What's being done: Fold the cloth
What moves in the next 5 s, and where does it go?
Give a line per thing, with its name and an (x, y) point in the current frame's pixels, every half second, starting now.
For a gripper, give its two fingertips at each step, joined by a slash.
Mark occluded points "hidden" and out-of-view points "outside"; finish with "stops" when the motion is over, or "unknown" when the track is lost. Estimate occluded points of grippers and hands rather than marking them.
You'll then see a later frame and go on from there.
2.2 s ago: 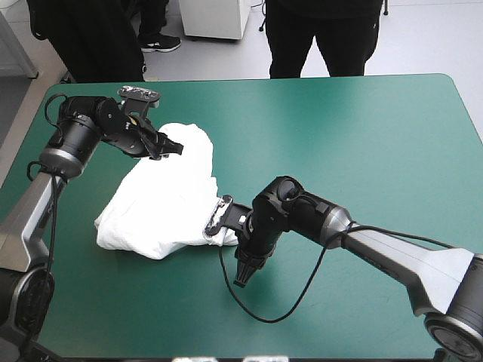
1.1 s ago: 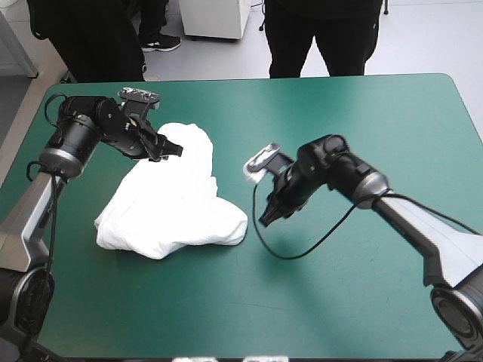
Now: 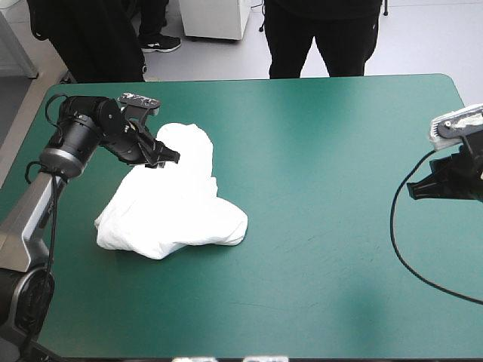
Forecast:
white T-shirt: (171, 202) (171, 202) (175, 203) (190, 208) (218, 217) (246, 225) stops
left gripper: (150, 167)/(163, 167) (163, 179)/(173, 181) (177, 189)/(182, 191) (191, 193)/(195, 194) (217, 201)/(224, 203) (243, 209)/(253, 212) (219, 206)/(228, 208) (192, 203)/(201, 205) (177, 204)/(185, 205) (187, 213)/(192, 214) (188, 213)/(191, 214)
right gripper: (434, 165)/(449, 195) (449, 173)/(463, 207) (449, 173)/(462, 206) (448, 171)/(462, 205) (447, 170)/(461, 204) (445, 170)/(460, 204) (441, 170)/(456, 204) (437, 170)/(452, 204) (431, 173)/(446, 206) (421, 179)/(436, 212) (385, 178)/(400, 203)

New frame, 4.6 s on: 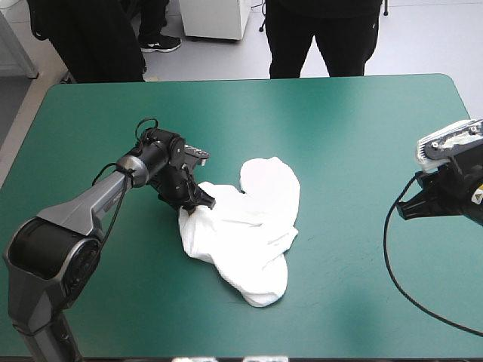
white T-shirt: (248, 226) (248, 226) (248, 226) (248, 226) (248, 226) (247, 225) (244, 209) (239, 164) (234, 122) (226, 159) (238, 181)
left gripper: (189, 213)/(192, 214) (188, 213)/(191, 214) (188, 213)/(190, 213) (188, 213)/(190, 213) (188, 213)/(190, 213) (186, 209)/(188, 210) (173, 190)/(176, 190) (142, 152)/(146, 153) (95, 85)/(97, 91) (64, 112)/(67, 119) (107, 133)/(109, 138)
right gripper: (420, 179)/(435, 212) (371, 177)/(386, 200) (317, 172)/(332, 191) (289, 177)/(303, 194) (286, 187)/(295, 196) (288, 192)/(292, 195) (300, 170)/(303, 173) (326, 111)/(328, 114) (376, 49)/(377, 56) (402, 85)/(402, 94) (376, 110)/(377, 117)

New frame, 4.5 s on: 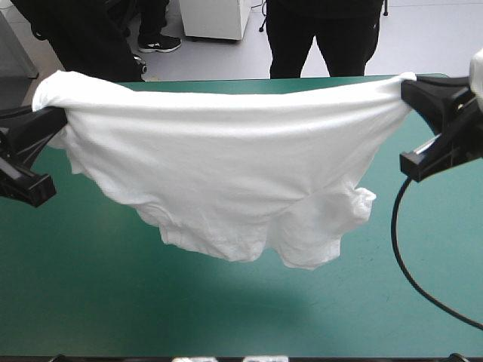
white T-shirt: (226, 158) (238, 181) (251, 203) (260, 219) (260, 212) stops
left gripper: (64, 112)/(66, 119) (106, 133)/(109, 138) (148, 155)/(151, 157) (182, 170)/(186, 169) (186, 165)/(196, 158) (159, 156)/(169, 140) (154, 162)/(163, 142) (175, 180)/(183, 166) (178, 179)/(181, 176) stops
right gripper: (402, 84)/(402, 94) (376, 110)/(377, 117) (350, 136)/(352, 140) (328, 152)/(332, 156) (325, 134)/(334, 150) (358, 116)/(368, 139) (381, 106)/(390, 133) (379, 109)/(388, 136) (367, 130)/(379, 155) (335, 206)/(352, 228) (319, 273)/(340, 291)

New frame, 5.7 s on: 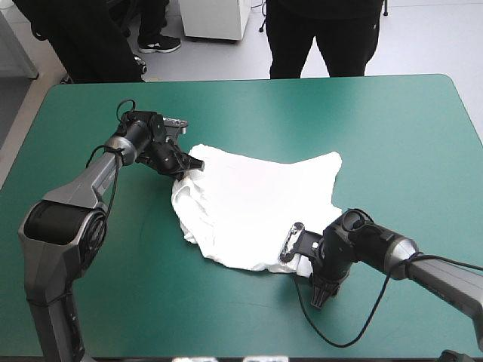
white T-shirt: (260, 211) (260, 210) (251, 199) (237, 170) (226, 131) (229, 172) (221, 232) (236, 225) (242, 215) (242, 221) (241, 226)
left gripper: (179, 179)/(181, 177) (179, 179)/(181, 177) (166, 160)/(169, 158) (119, 104)/(122, 103) (42, 21)/(45, 25) outside (36, 81)/(38, 89) (129, 77)/(131, 82) (161, 76)/(164, 78) (177, 88)/(179, 91) (184, 111)/(188, 104)
right gripper: (314, 280)/(332, 291) (322, 274)/(325, 276) (324, 213)/(327, 215) (347, 115)/(350, 117) (401, 20)/(404, 18) outside (432, 104)/(436, 97) (361, 97)/(363, 100) (351, 92)/(354, 94) (344, 105)/(346, 108) (337, 116)/(341, 126)

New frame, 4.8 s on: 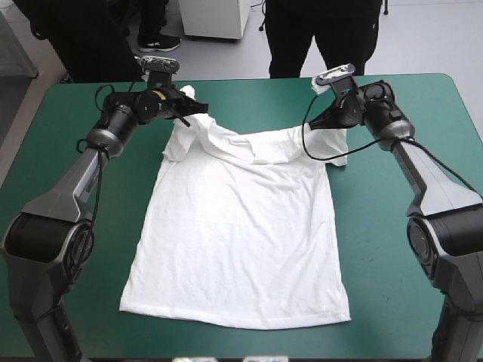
white T-shirt: (241, 225) (241, 228) (241, 228) (241, 228) (241, 228) (241, 228) (241, 228) (241, 227) (242, 217) (244, 180) (245, 143)
left gripper: (183, 99)/(186, 101) (183, 132)/(190, 108) (148, 145)/(155, 120) (139, 223)/(148, 198) (131, 302)/(140, 276) (130, 310)/(136, 297) (131, 306)/(133, 302) (131, 305)/(133, 303) (129, 285)/(131, 284) (121, 204)/(124, 205) (114, 122)/(116, 127)
right gripper: (337, 122)/(340, 125) (337, 106)/(345, 126) (367, 98)/(377, 123) (366, 136)/(379, 163) (365, 175)/(381, 202) (354, 209)/(371, 237) (339, 259)/(357, 286) (330, 304)/(344, 322) (345, 289)/(348, 292) (352, 205)/(354, 209) (358, 122)/(360, 126)

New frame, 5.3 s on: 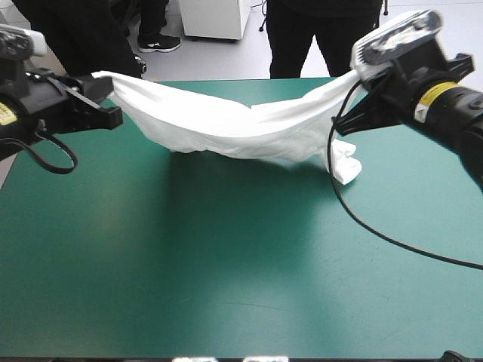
white T-shirt: (246, 124) (231, 120) (222, 115) (242, 100) (266, 56) (258, 64) (257, 106) (259, 126) (255, 152) (254, 178) (254, 195)
left gripper: (110, 79)/(112, 85) outside outside outside outside (164, 31)/(166, 32) (164, 105)/(167, 103) (156, 144)/(159, 142) (150, 196)/(153, 194) (144, 254)/(147, 252) (138, 288)/(141, 287)
right gripper: (361, 78)/(364, 82) outside outside outside outside (352, 33)/(355, 35) (339, 121)/(342, 123) (345, 169)/(349, 170) (347, 213)/(351, 214) (359, 260)/(363, 260) (368, 287)/(372, 288)

